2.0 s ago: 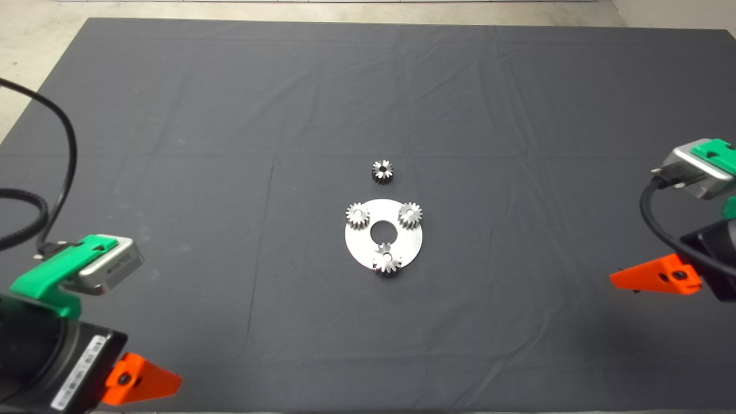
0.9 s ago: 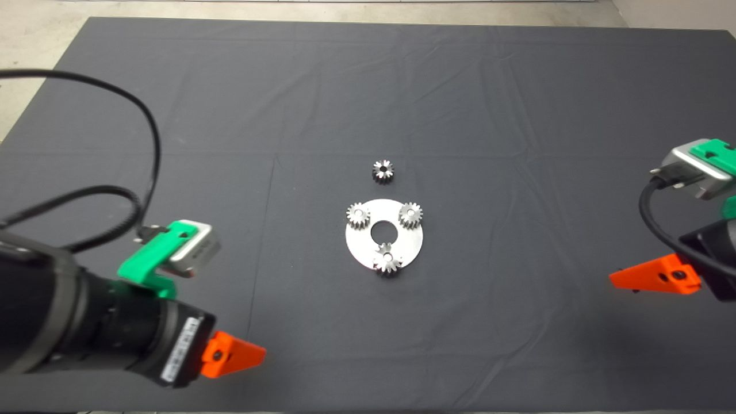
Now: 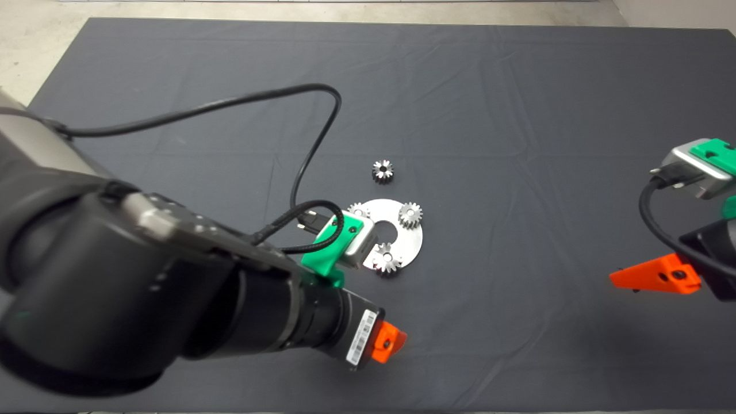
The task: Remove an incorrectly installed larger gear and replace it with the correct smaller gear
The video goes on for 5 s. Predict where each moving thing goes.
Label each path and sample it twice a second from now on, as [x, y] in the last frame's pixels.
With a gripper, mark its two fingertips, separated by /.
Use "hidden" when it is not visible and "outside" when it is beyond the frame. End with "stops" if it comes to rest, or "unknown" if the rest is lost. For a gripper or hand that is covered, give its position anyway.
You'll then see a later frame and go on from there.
robot's left gripper: [328, 301]/[395, 335] [344, 292]/[408, 315] [366, 277]/[428, 292] [382, 276]/[442, 288] [391, 271]/[450, 281] [389, 269]/[447, 280] [384, 270]/[442, 293] [394, 258]/[449, 291] [395, 245]/[445, 277] [384, 237]/[432, 268] [366, 235]/[412, 263]

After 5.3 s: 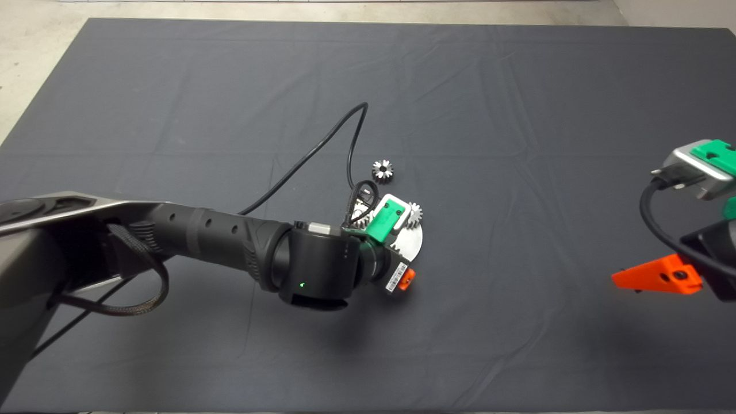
robot's left gripper: [363, 241]/[409, 268] [367, 246]/[412, 275] [373, 247]/[419, 277] [375, 247]/[418, 276] [378, 249]/[416, 275] [381, 250]/[414, 274] [382, 252]/[410, 271] [382, 252]/[407, 269] [384, 252]/[404, 267] [387, 255]/[406, 268] [392, 258]/[410, 270]
robot's right gripper: [623, 280]/[692, 253] [623, 280]/[692, 253] [614, 258]/[682, 234] [589, 245]/[653, 217] [587, 243]/[650, 216] [532, 233]/[588, 205] [476, 196]/[527, 173] [428, 171]/[476, 149] [396, 153]/[442, 132] [372, 166]/[417, 149] [367, 174]/[410, 158]

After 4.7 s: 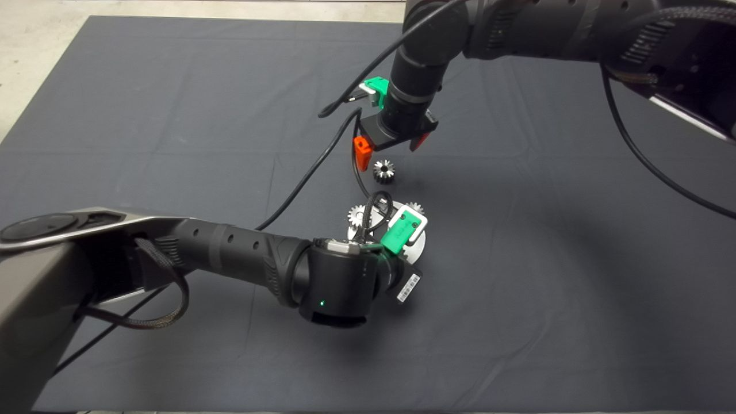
larger silver gear: hidden hidden hidden hidden hidden hidden hidden [321, 259] [310, 258] [305, 265] [303, 274]
robot's left gripper: [388, 255]/[407, 268] [393, 258]/[410, 270] [393, 257]/[410, 269] [394, 250]/[411, 263] [399, 242]/[416, 256] [388, 237]/[405, 250] [342, 245]/[359, 258] [312, 258]/[329, 269] [303, 258]/[322, 269] [292, 256]/[315, 269] [284, 256]/[313, 271]
robot's right gripper: [366, 169]/[410, 152] [367, 177]/[410, 162] [367, 184]/[409, 168] [367, 188]/[409, 172] [370, 190]/[411, 175] [371, 186]/[412, 173] [369, 182]/[406, 170] [369, 182]/[401, 171] [372, 186]/[401, 176] [373, 177]/[399, 169] [372, 176]/[393, 169]

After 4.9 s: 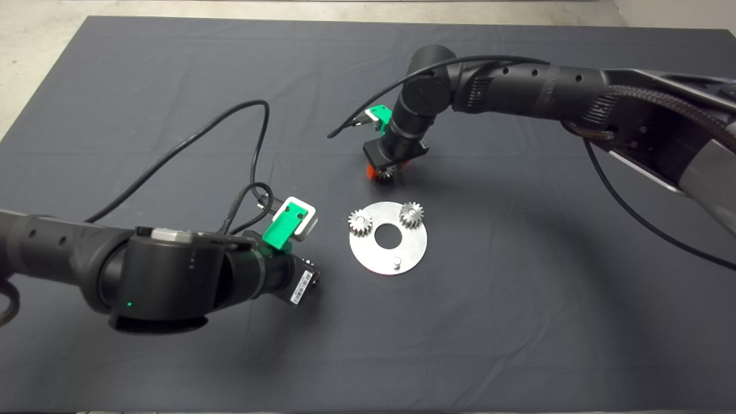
smaller silver gear: [383, 171] [383, 171] [383, 171] [383, 171] [383, 171] [397, 161] [416, 148] [412, 191] hidden hidden hidden
robot's left gripper: [287, 256]/[315, 271] [270, 254]/[304, 271] [253, 274]/[288, 291] [222, 268]/[260, 286] [173, 277]/[225, 299] [147, 284]/[209, 308] [145, 285]/[214, 312] [150, 285]/[218, 314] stops
robot's right gripper: [373, 177]/[395, 169] [373, 176]/[390, 170] [373, 176]/[389, 170] [373, 176]/[388, 170] [374, 175]/[388, 170] [396, 169]/[410, 162] [409, 148]/[424, 137] [404, 191]/[419, 178] [405, 218]/[421, 204] [404, 252]/[419, 239] [395, 259]/[410, 246]

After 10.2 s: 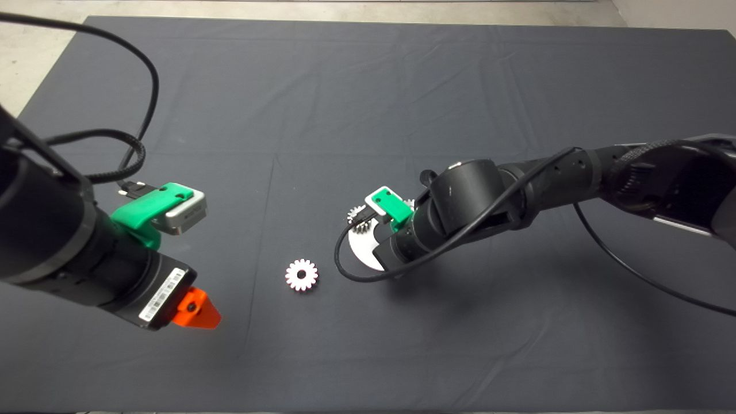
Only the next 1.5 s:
robot's right gripper: [387, 262]/[402, 250] [386, 262]/[403, 249] [383, 260]/[403, 245] [408, 234]/[433, 211]

